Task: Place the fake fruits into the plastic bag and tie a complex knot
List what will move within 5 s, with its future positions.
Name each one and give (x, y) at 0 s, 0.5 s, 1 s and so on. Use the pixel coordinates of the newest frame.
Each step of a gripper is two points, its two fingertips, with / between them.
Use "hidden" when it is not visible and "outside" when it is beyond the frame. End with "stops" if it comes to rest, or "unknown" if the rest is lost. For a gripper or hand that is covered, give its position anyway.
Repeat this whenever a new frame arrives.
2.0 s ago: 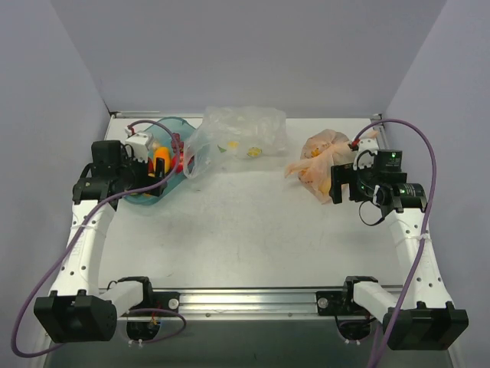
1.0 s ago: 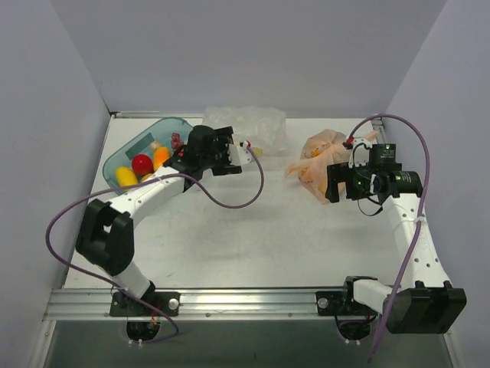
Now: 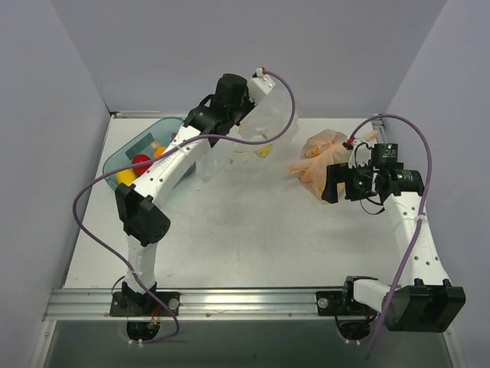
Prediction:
clear plastic bag with lemon print: (253, 134) (253, 159) (257, 166) (255, 174) (255, 179) (253, 179) (257, 196) (255, 200) (249, 201) (242, 185) (255, 200)
robot's left gripper: (237, 106)/(237, 106) (232, 141)/(232, 141) (237, 155)/(237, 155) (238, 168)/(238, 168) (238, 166)/(238, 166) (221, 171)/(234, 165) (213, 176)/(224, 195) (231, 199)/(235, 224) (243, 195)/(243, 202) (223, 150)/(223, 150) (191, 124)/(212, 136)
robot's right gripper: (322, 197)/(349, 192) (319, 186)/(343, 183) (308, 181)/(329, 182) (288, 181)/(311, 182) (273, 190)/(297, 185) (289, 181)/(291, 180) (288, 189)/(290, 188) (278, 195)/(280, 195) (275, 197)/(277, 197) (272, 191)/(274, 190) (284, 198)/(286, 196)

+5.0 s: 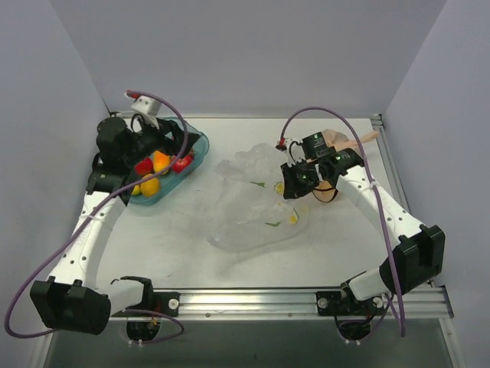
clear plastic bag with lemon print: (256, 201) (256, 198) (256, 198) (255, 198) (253, 199) (253, 199) (247, 197) (239, 193) (234, 200) (235, 199) (238, 198)
red apple: (142, 164) (142, 164) (142, 164) (142, 164) (142, 164) (143, 163) (168, 165) (201, 168) (231, 181) (245, 201) (252, 195)
robot's left gripper: (178, 124)/(199, 134) (133, 164)/(158, 166) (133, 178)/(158, 179) (128, 158)/(152, 158) (131, 164)/(153, 164) (133, 168)/(154, 166) (134, 138)/(156, 138) (194, 161)/(210, 172) (222, 176)/(238, 189) (188, 158)/(209, 168) (119, 166)/(146, 160)
robot's right gripper: (285, 197)/(287, 196) (285, 194)/(287, 193) (285, 194)/(287, 194) (285, 195)/(287, 194) (283, 196)/(285, 195) (283, 196)/(285, 196) (282, 192)/(283, 192) (271, 191)/(272, 191) (264, 194)/(265, 194) (264, 196)/(265, 196) (269, 196)/(270, 195)

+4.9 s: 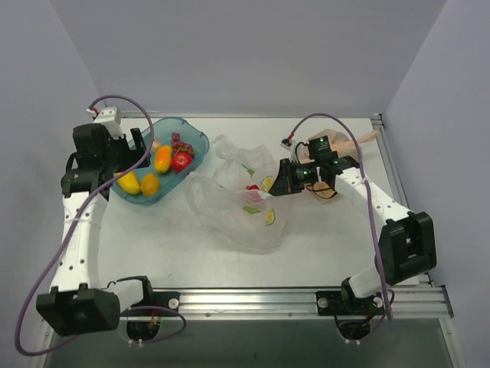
yellow mango: (127, 180) (127, 180) (127, 180) (132, 181) (135, 179) (140, 161) (190, 146) (230, 170) (240, 214) stops
robot's left gripper: (122, 158)/(149, 154) (108, 170)/(134, 163) (114, 174)/(138, 167) (119, 180)/(142, 172) (126, 180)/(145, 172) (120, 155)/(139, 146) (173, 123)/(193, 121) (226, 157)/(244, 162) (233, 180)/(254, 187) (156, 143)/(182, 143) (146, 158)/(170, 161)

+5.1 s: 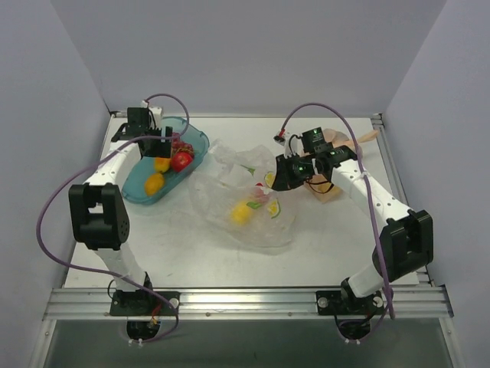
orange mango: (163, 159) (162, 159) (176, 166) (191, 174) (207, 182) (235, 191) (258, 199) (275, 213) (283, 217) stops
robot's left gripper: (145, 153)/(168, 155) (151, 156)/(171, 159) (151, 158)/(168, 159) (155, 129)/(173, 130) (196, 185)/(209, 188) (229, 198)/(241, 204) (229, 177)/(248, 188) (166, 141)/(192, 148) (166, 149)/(189, 151) (167, 162)/(189, 163) (160, 156)/(181, 154)

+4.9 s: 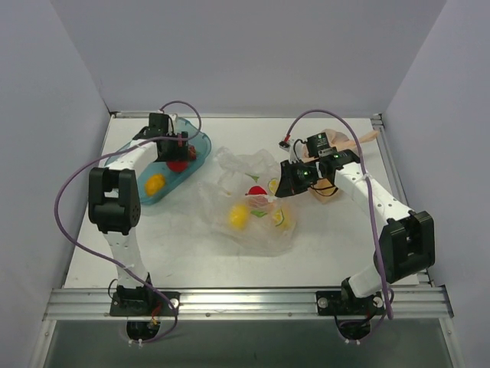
red tomato: (178, 161) (205, 184) (239, 197) (258, 211) (262, 215) stops
bunch of red grapes: (186, 148) (184, 146) (183, 145) (184, 146) (185, 149) (185, 149) (186, 149) (184, 154) (182, 155) stops
robot's left gripper: (165, 161)/(186, 160) (177, 155)/(197, 159) (228, 193)/(243, 202) (224, 174)/(241, 187) (164, 136)/(187, 136) (168, 139)/(189, 137) (173, 144)/(194, 144) (173, 150)/(192, 151) (175, 149)/(185, 151) (170, 150)/(189, 152) (177, 154)/(185, 155)

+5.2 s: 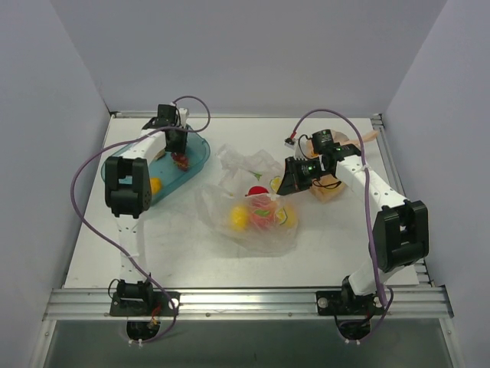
clear plastic bag with lemon print: (250, 203) (250, 203) (250, 202) (251, 205) (251, 205) (251, 205) (250, 205) (247, 208) (244, 215) (242, 224) (242, 228)
red apple: (258, 196) (258, 196) (258, 196) (257, 195) (258, 193) (259, 194) (258, 194) (252, 199) (245, 205) (240, 209) (240, 212)
yellow mango: (240, 218) (240, 218) (240, 218) (242, 222) (239, 221) (238, 220) (238, 220) (231, 214) (223, 215) (219, 223) (222, 227)
orange mango: (288, 215) (288, 215) (288, 215) (290, 213) (290, 214) (291, 215) (289, 216) (273, 227) (262, 233) stops
red tomato: (263, 215) (263, 215) (263, 215) (264, 216) (265, 218) (265, 219) (264, 220) (249, 229) (240, 237) (243, 240) (245, 241)
bunch of red grapes: (180, 157) (179, 143) (209, 180) (241, 202) (266, 223) (269, 225) (268, 227) (248, 235) (234, 241) (236, 242) (239, 245)
robot's left gripper: (178, 153)/(185, 153) (180, 137)/(186, 137) (212, 174)/(217, 174) (243, 188)/(248, 189) (219, 165)/(236, 174) (191, 183)/(208, 191) (196, 196)/(212, 197) (222, 160)/(222, 160) (222, 185)/(222, 185) (223, 192)/(223, 192) (222, 198)/(222, 198)
robot's right gripper: (277, 195)/(279, 194) (277, 195)/(279, 195) (276, 193)/(278, 193) (275, 192)/(277, 192) (279, 196)/(280, 197) (280, 194)/(281, 195) (274, 196)/(276, 196) (263, 218)/(274, 212) (284, 179)/(302, 165) (235, 181)/(247, 161) (207, 198)/(216, 176)

